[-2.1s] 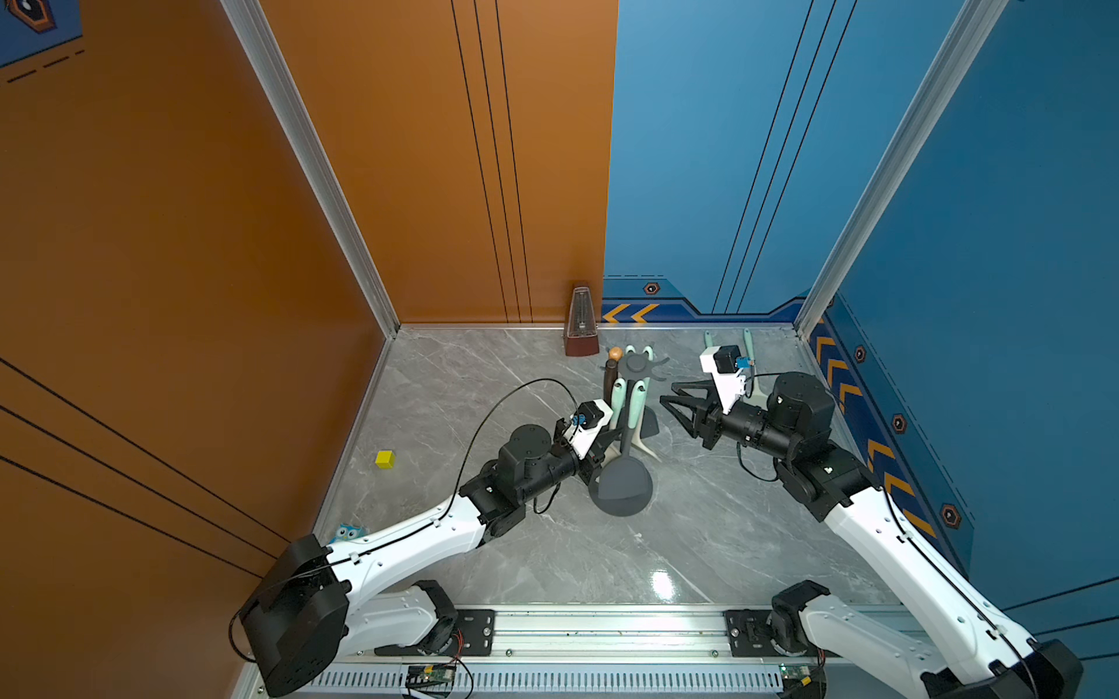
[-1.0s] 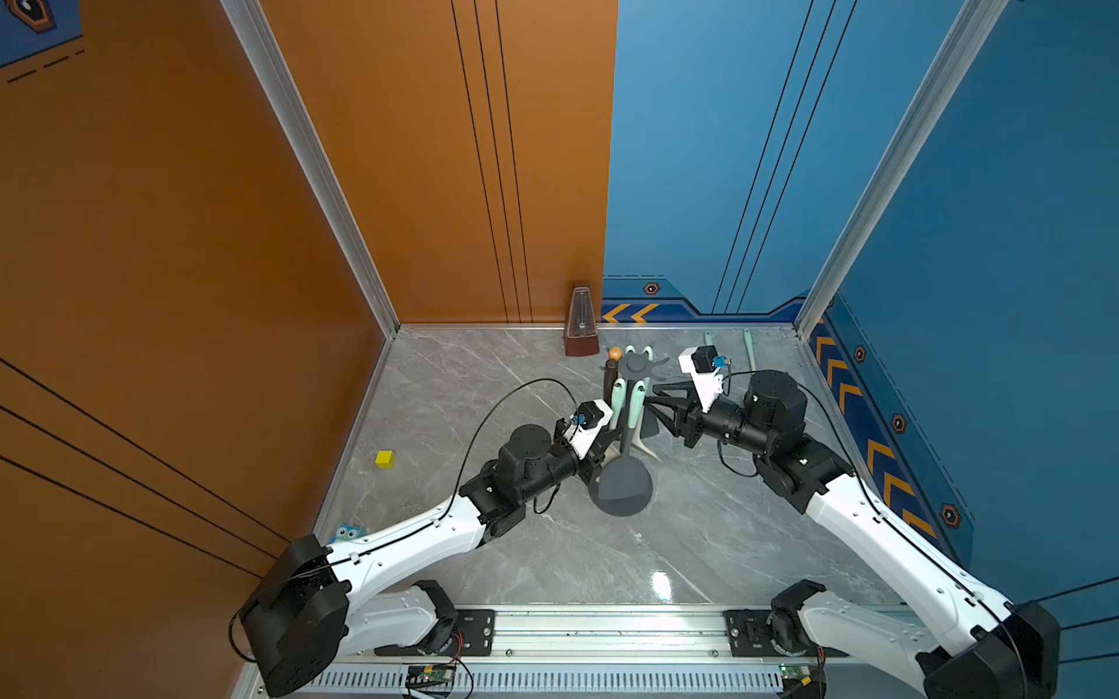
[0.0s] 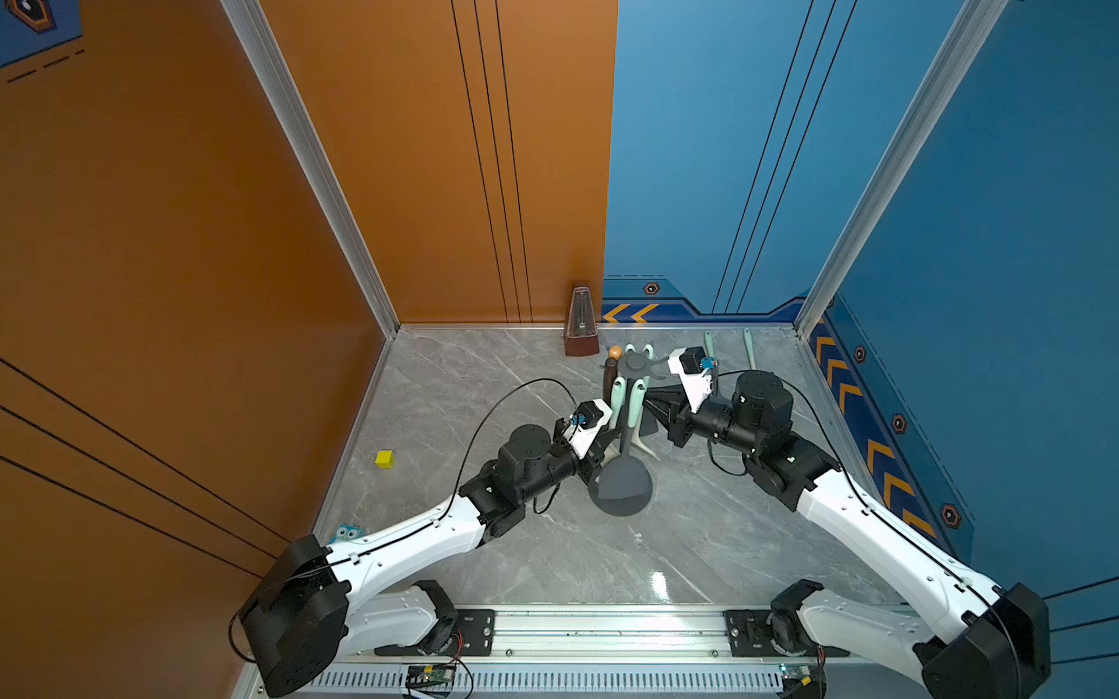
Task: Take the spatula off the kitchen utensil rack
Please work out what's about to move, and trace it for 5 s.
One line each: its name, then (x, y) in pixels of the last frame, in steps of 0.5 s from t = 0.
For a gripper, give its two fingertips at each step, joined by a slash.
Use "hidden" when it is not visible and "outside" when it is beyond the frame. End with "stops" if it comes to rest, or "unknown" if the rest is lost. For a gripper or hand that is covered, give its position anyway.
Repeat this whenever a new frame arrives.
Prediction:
cream spatula with mint handle: (642, 411) (649, 405) (660, 397) (681, 387) (696, 363) (697, 337) (692, 329) (687, 331) (683, 336) (680, 343) (680, 354)
robot's right gripper: (639, 395)/(642, 392) (645, 390)/(649, 387) (658, 383)/(662, 380) (679, 376)/(683, 374) (696, 351)/(701, 350) (696, 319)/(700, 319) (693, 312)/(697, 312) (683, 313)/(687, 313) (684, 321)/(688, 321) stops

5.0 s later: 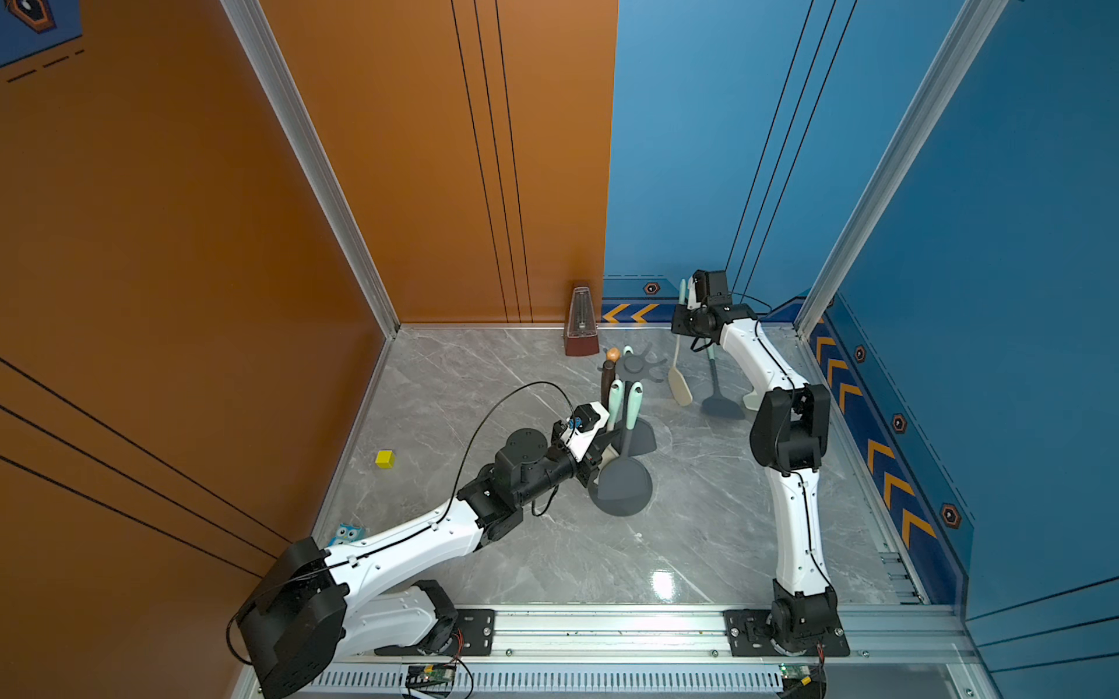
cream spatula with mint handle: (680, 355) (687, 381) (689, 393) stops
robot's right gripper: (678, 321)/(681, 322) (677, 350)/(680, 351) (675, 365)/(678, 365) (670, 367)/(675, 367) (665, 370)/(668, 371) (681, 364)/(684, 365) (676, 365)/(681, 366) (672, 365)/(679, 367) (672, 365)/(679, 367) (678, 347)/(687, 348) (686, 368)/(695, 367)

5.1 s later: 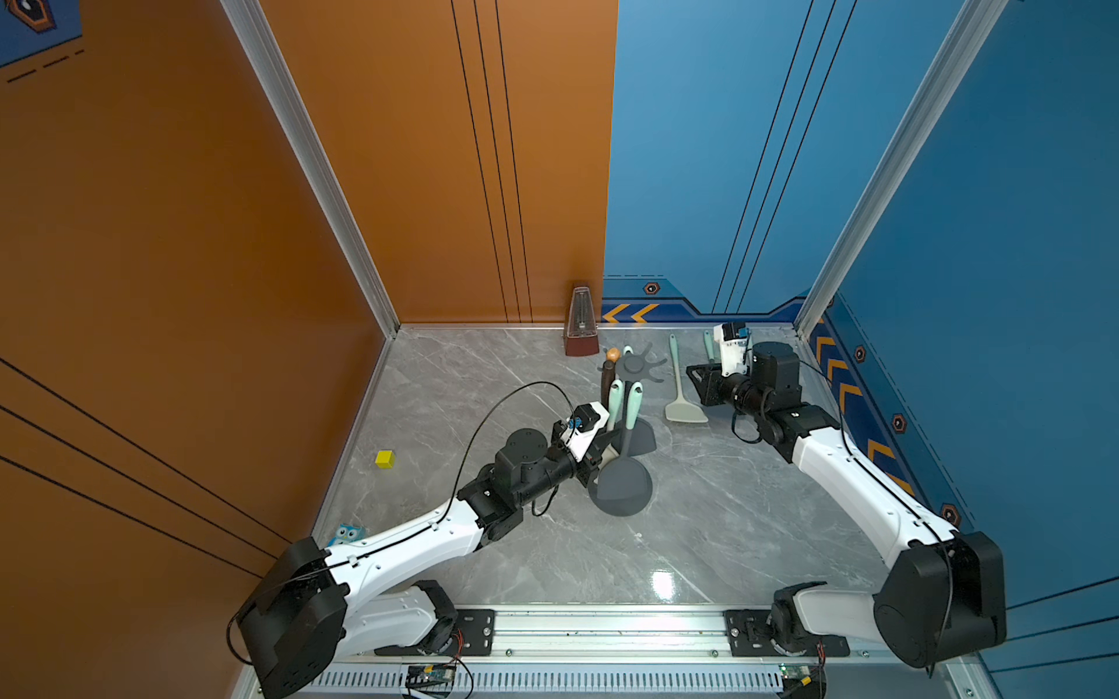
robot's right gripper: (688, 369)/(696, 368) (694, 381)/(704, 378) (688, 395)/(698, 390) (676, 409)/(688, 401) (660, 417)/(672, 408) (653, 421)/(665, 410) (634, 429)/(645, 416) (625, 429)/(635, 415) stops

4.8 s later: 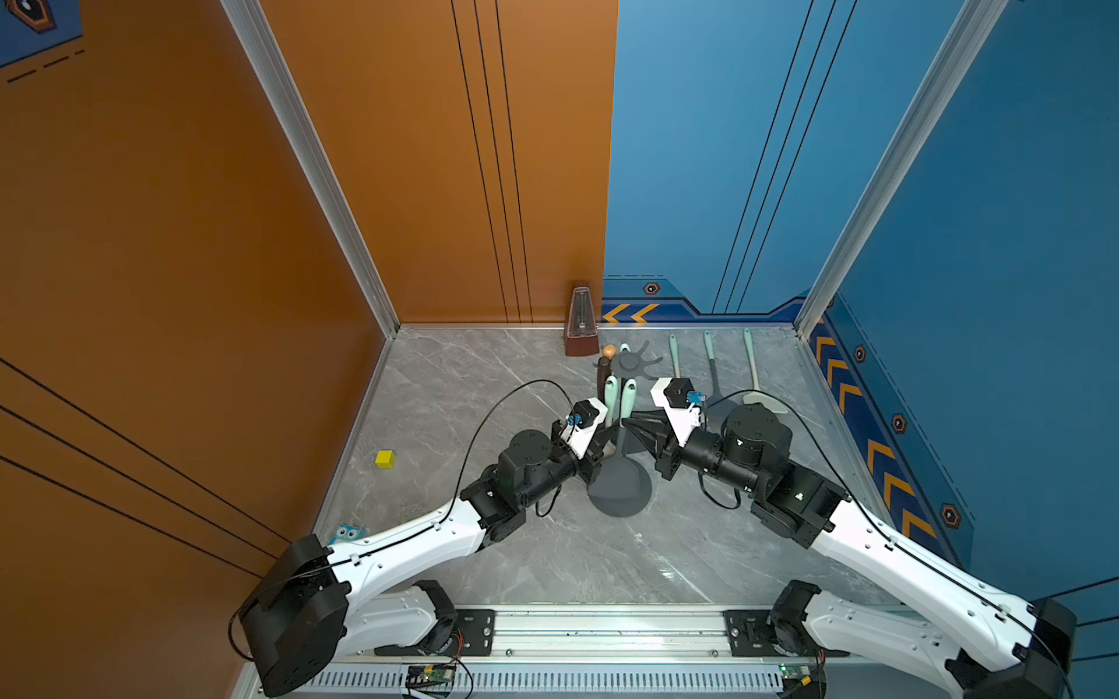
grey spatula with mint handle: (622, 453) (627, 460) (635, 468) (642, 476) (643, 485) (658, 474) (680, 454) (697, 431) (682, 401) (660, 377) (645, 367)
robot's right gripper: (623, 420)/(626, 416) (629, 423)/(633, 418) (633, 427)/(637, 423) (635, 432)/(638, 428) (640, 439)/(643, 435) (654, 437)/(656, 433) (695, 410)/(699, 408) (710, 371)/(713, 370) (694, 330)/(697, 329) (664, 317)/(667, 317) (648, 317)/(650, 317)

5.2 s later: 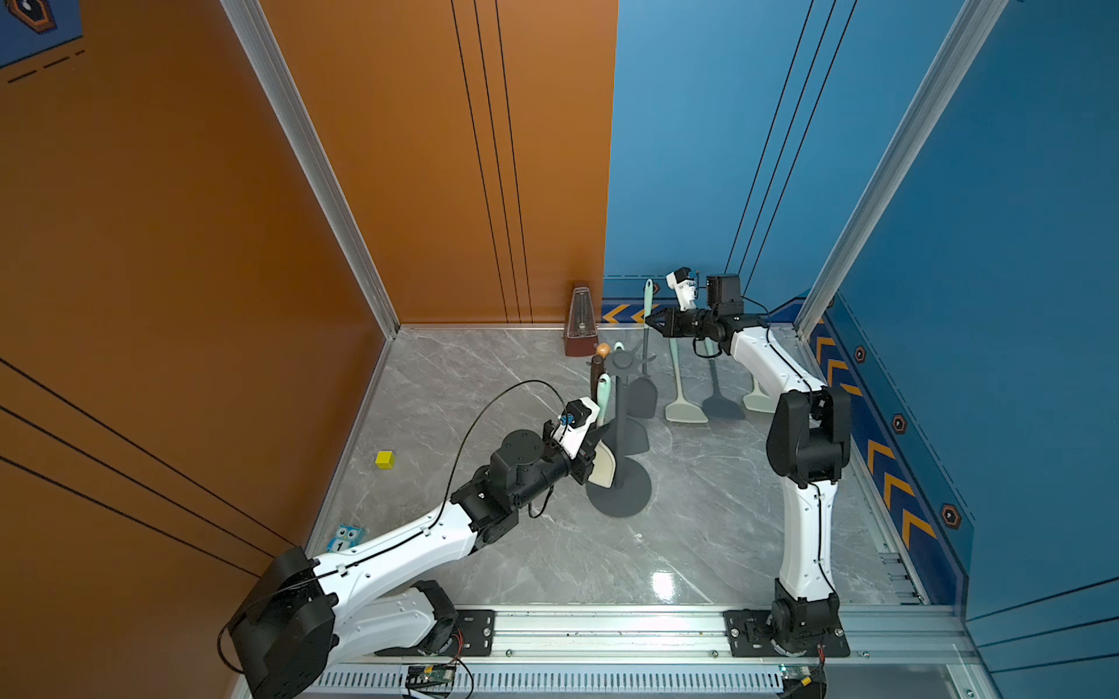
robot's right gripper: (647, 318)/(649, 318) (642, 317)/(644, 317) (642, 326)/(644, 327) (643, 338)/(645, 338) (642, 357)/(642, 357) (643, 352)/(644, 352) (667, 353)/(676, 352) (635, 370)/(645, 363) (634, 376)/(647, 365) (630, 383)/(642, 368) (624, 391)/(636, 375)

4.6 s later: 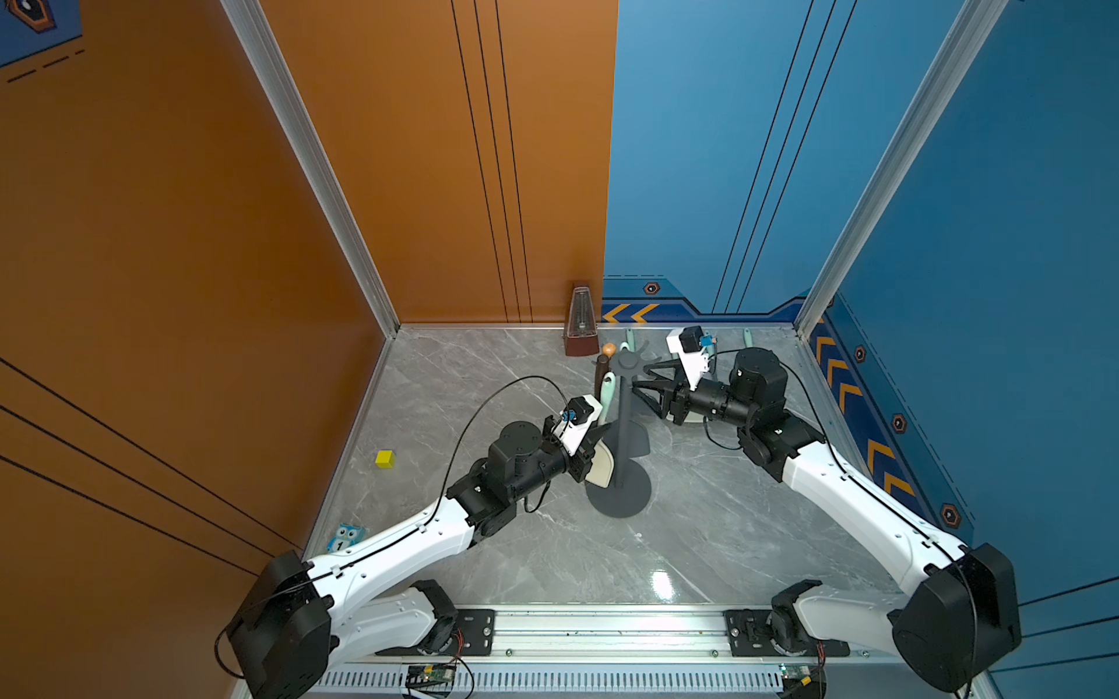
grey spatula with mint handle: (629, 418) (629, 414) (628, 407) (635, 404) (660, 401) (683, 410) (700, 432) (698, 481) (692, 498) (687, 514) (686, 520)
robot's right gripper: (629, 385)/(641, 369) (622, 393)/(632, 377) (618, 382)/(624, 373) (626, 374)/(627, 372) (650, 364)/(652, 362) (693, 373)/(696, 372) (695, 384)/(696, 383) (693, 434)/(695, 434) (687, 457)/(689, 458) (680, 470)/(682, 471) (678, 478)/(680, 479)

